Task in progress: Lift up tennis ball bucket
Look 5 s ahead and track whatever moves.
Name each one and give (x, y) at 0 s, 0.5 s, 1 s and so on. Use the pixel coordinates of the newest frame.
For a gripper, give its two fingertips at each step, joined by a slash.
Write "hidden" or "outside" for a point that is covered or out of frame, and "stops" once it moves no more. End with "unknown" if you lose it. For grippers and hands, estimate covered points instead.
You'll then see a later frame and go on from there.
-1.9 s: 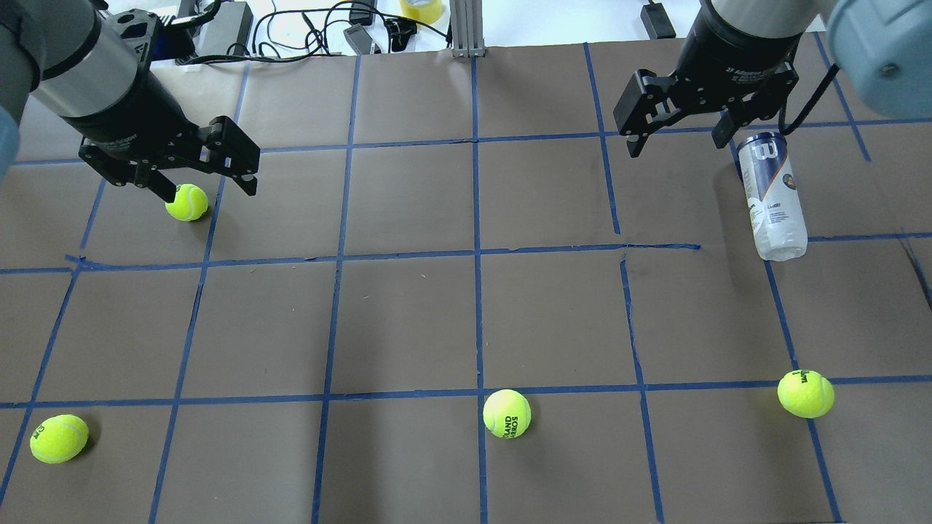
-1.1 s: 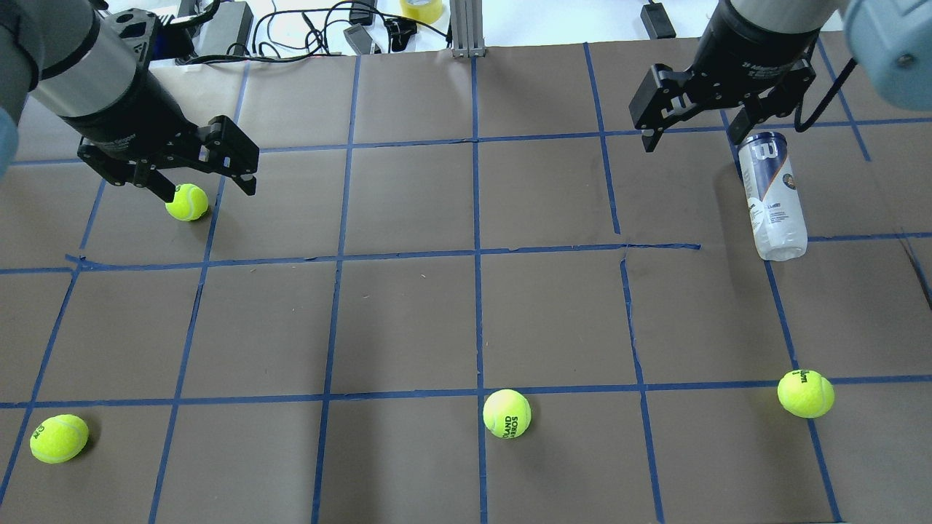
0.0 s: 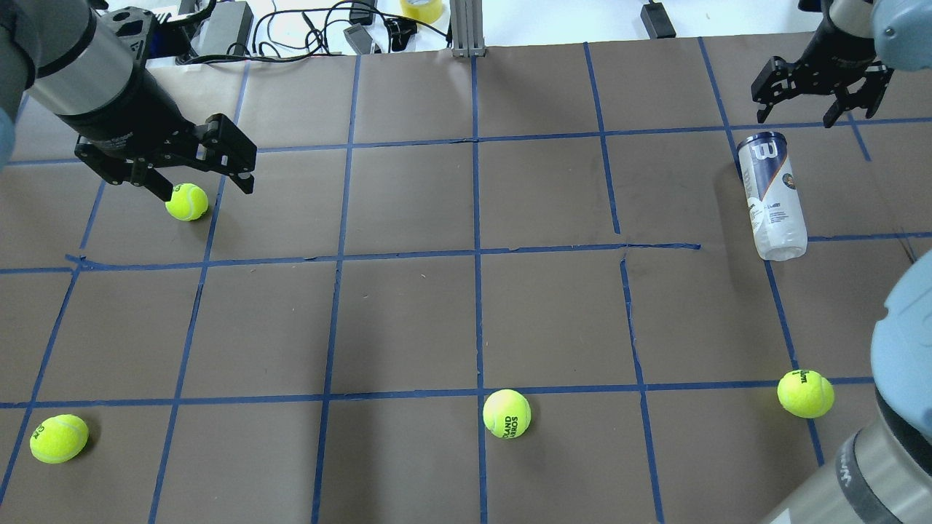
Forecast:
white and blue tennis ball can: (772, 196) (772, 196) (772, 196) (772, 196) (772, 196) (772, 196) (757, 188) (684, 176) (602, 171) (505, 190) (446, 212)
robot's left gripper: (174, 195)/(248, 188) (173, 195)/(248, 188) (172, 196)/(247, 188) (171, 196)/(246, 188) (171, 195)/(246, 187) (169, 193)/(245, 186) (169, 193)/(244, 185) (165, 190)/(241, 182) (112, 187)/(188, 171) (54, 186)/(130, 168) (30, 186)/(106, 168)
robot's right gripper: (763, 118)/(825, 123) (751, 147)/(806, 152) (741, 176)/(794, 179) (740, 195)/(792, 197) (737, 203)/(788, 205) (742, 204)/(784, 204) (745, 196)/(780, 194) (686, 180)/(716, 169) (583, 189)/(601, 164) (494, 213)/(500, 179) (430, 246)/(427, 209)

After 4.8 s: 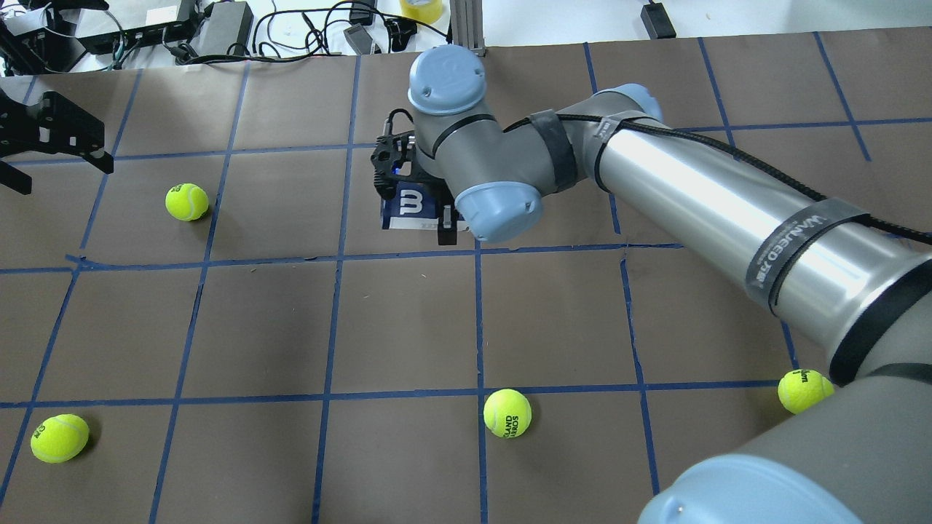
white and blue tennis ball can: (451, 207) (438, 222) (425, 237) (420, 245) stops
robot's left gripper: (32, 186)/(109, 167) (30, 187)/(106, 168) (29, 187)/(105, 169) (30, 187)/(106, 169) (30, 187)/(106, 169) (39, 188)/(113, 170) (94, 185)/(156, 161) (188, 184)/(230, 154) (246, 199)/(278, 171) (295, 218)/(322, 191) (329, 237)/(354, 211)
robot's right gripper: (449, 233)/(450, 197) (420, 259)/(417, 222) (419, 262)/(417, 225) (423, 266)/(422, 224) (421, 267)/(422, 220) (426, 239)/(431, 189) (498, 190)/(515, 139) (581, 158)/(611, 109) (616, 152)/(669, 111) (633, 141)/(707, 116) (644, 138)/(726, 128)

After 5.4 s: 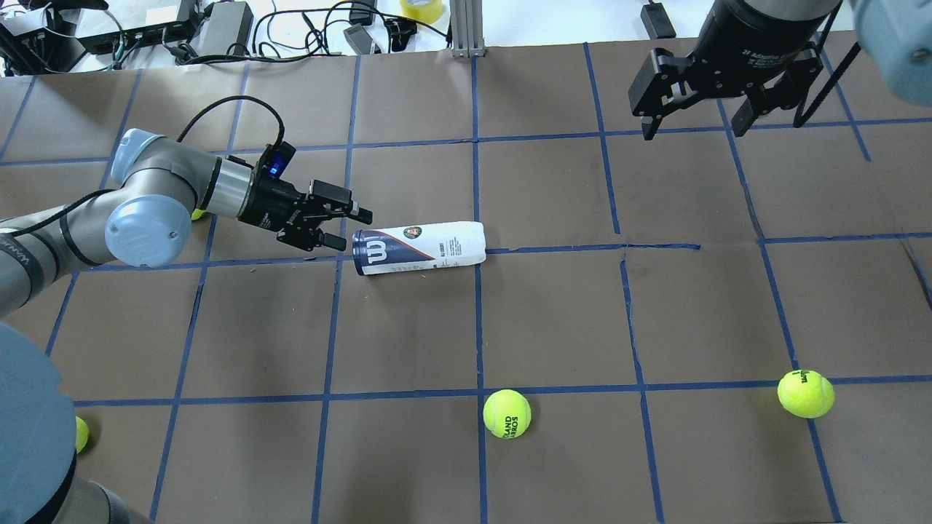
white and blue tennis ball can: (419, 247) (419, 247) (419, 247) (413, 239) (403, 205) (369, 159) (363, 148) (365, 148) (368, 147) stops
robot's left gripper: (346, 245)/(370, 220) (357, 250)/(381, 225) (367, 250)/(389, 228) (379, 238)/(383, 234) (381, 181)/(381, 181) (359, 121)/(359, 121) (349, 108)/(349, 108) (368, 116)/(368, 116) (383, 127)/(383, 127) (371, 130)/(409, 125) (342, 112)/(402, 105)
robot's right gripper: (649, 133)/(732, 130) (649, 131)/(732, 132) (649, 135)/(733, 136) (650, 137)/(734, 137) (651, 137)/(735, 137) (651, 138)/(735, 138) (651, 138)/(735, 138) (652, 138)/(736, 138) (652, 138)/(736, 138) (651, 141)/(735, 141) (652, 152)/(735, 152)

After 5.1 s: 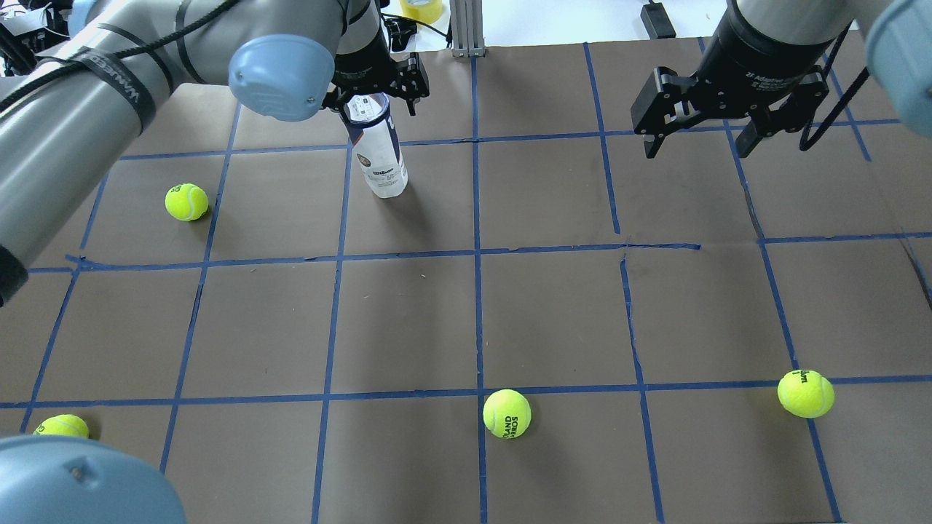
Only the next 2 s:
robot's left gripper: (334, 108)/(396, 102) (247, 93)/(314, 87) (189, 120)/(258, 111) (159, 137)/(233, 130) (156, 146)/(231, 139)
robot's right gripper: (652, 152)/(736, 152) (651, 150)/(735, 151) (647, 136)/(732, 138) (647, 113)/(732, 115) (646, 106)/(730, 108)

